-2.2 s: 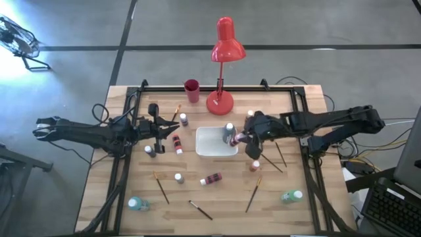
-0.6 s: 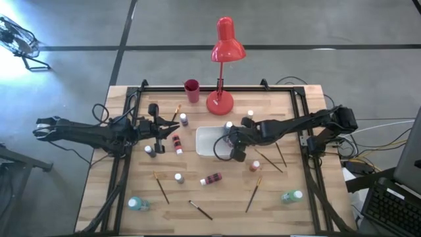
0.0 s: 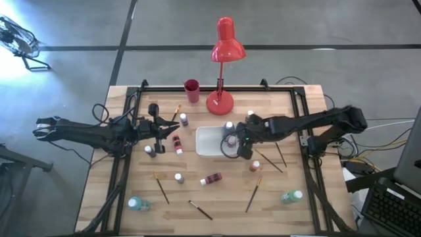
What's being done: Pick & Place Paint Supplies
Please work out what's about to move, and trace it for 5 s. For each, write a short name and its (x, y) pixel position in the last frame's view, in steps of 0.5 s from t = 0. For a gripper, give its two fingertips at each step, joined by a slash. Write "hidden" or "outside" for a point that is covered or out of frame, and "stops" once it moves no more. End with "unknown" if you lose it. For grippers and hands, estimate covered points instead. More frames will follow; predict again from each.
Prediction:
thin paintbrush with orange tip: (280, 152) (280, 152) (280, 152) (280, 152) (280, 152) (280, 152) (280, 152) (281, 151) (282, 146) (271, 135) (249, 126)
robot's right gripper: (239, 141)/(242, 134) (266, 132)/(272, 128) (272, 132)/(278, 129) (272, 134)/(279, 130) (268, 135)/(275, 131) (270, 138)/(277, 134) (270, 137)/(275, 134) (273, 135)/(274, 135) (276, 132)/(276, 132) (269, 115)/(269, 115) (245, 115)/(245, 115)

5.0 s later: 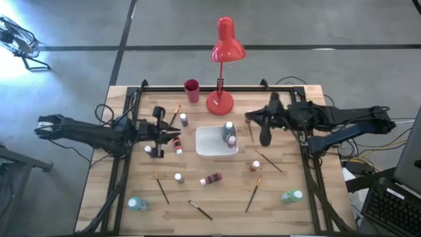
thin paintbrush with orange tip: (249, 126) (227, 137) (219, 142) (218, 142) (219, 142) (219, 143) (218, 129) (216, 111) (208, 99) (200, 88) (194, 79)
robot's left gripper: (181, 129)/(181, 132) (202, 133)/(201, 140) (210, 135)/(208, 144) (218, 138)/(215, 148) (221, 139)/(218, 148) (220, 142)/(220, 143) (220, 141)/(220, 141) (219, 111)/(219, 112) (210, 90)/(210, 91) (202, 78)/(202, 79) (194, 68)/(194, 68)
robot's right gripper: (245, 115)/(245, 115) (221, 132)/(221, 132) (215, 138)/(215, 138) (214, 139)/(214, 139) (214, 139)/(214, 139) (214, 139)/(214, 139) (226, 132)/(226, 130) (245, 131)/(247, 126) (255, 129)/(257, 124) (259, 126)/(260, 123) (258, 126)/(259, 124)

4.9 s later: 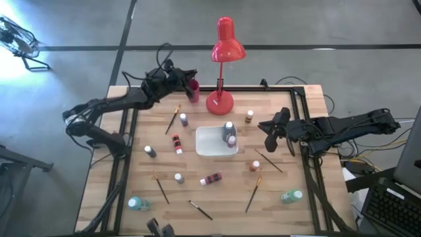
thin paintbrush with orange tip: (194, 78) (194, 81) (193, 84) (193, 86) stops
robot's left gripper: (195, 70)/(196, 71) (195, 70)/(195, 71) (196, 77)/(196, 78) (195, 80)/(195, 80) (193, 79)/(196, 81) (190, 69)/(194, 73) (178, 75)/(181, 80) (179, 111)/(180, 116) (175, 130)/(176, 135) (153, 163)/(154, 169) (137, 191)/(141, 195)

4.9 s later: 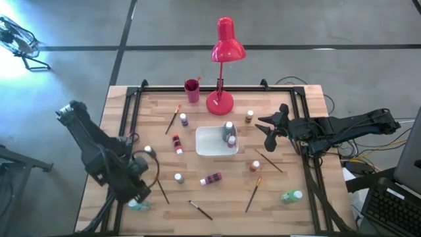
large teal paint bottle: (139, 204) hidden hidden hidden hidden hidden hidden hidden (166, 188) (177, 169) (193, 138)
robot's left gripper: (140, 185)/(144, 190) (135, 199)/(139, 203) (128, 193)/(137, 199) (129, 198)/(137, 204) (129, 200)/(137, 207) (127, 201)/(135, 207) (128, 200)/(136, 206) (129, 201)/(133, 206) (141, 194)/(145, 198) (171, 155)/(172, 160) (183, 128)/(183, 134)

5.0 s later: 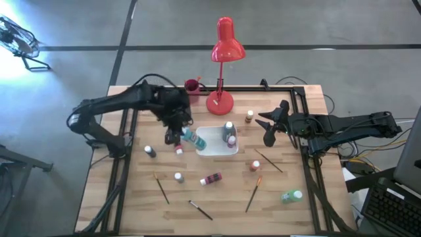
large teal paint bottle: (193, 138) (205, 131) (212, 129) (215, 130) stops
robot's left gripper: (183, 128)/(183, 134) (199, 118)/(198, 124) (206, 118)/(205, 123) (209, 120)/(208, 125) (210, 121)/(209, 125) (210, 118)/(208, 128) (205, 103)/(205, 114) (191, 96)/(194, 109) (185, 103)/(189, 114) (183, 105)/(188, 115) (178, 101)/(184, 111)

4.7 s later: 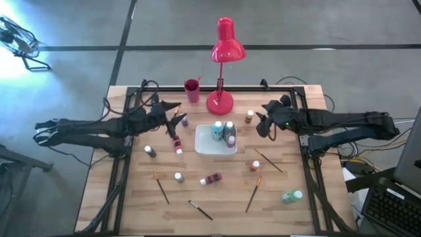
small brown paint bottle: (249, 117) (249, 117) (249, 117) (249, 117) (249, 117) (249, 117) (249, 116) (250, 116) (249, 105) (242, 131) (225, 152)
robot's right gripper: (256, 113)/(261, 107) (257, 116)/(261, 110) (253, 115)/(259, 108) (253, 119)/(258, 112) (251, 117)/(257, 110) (247, 117)/(253, 111) (246, 115)/(251, 110) (248, 113)/(250, 111) (248, 104)/(250, 100) (245, 133)/(244, 128) (225, 152)/(225, 147)

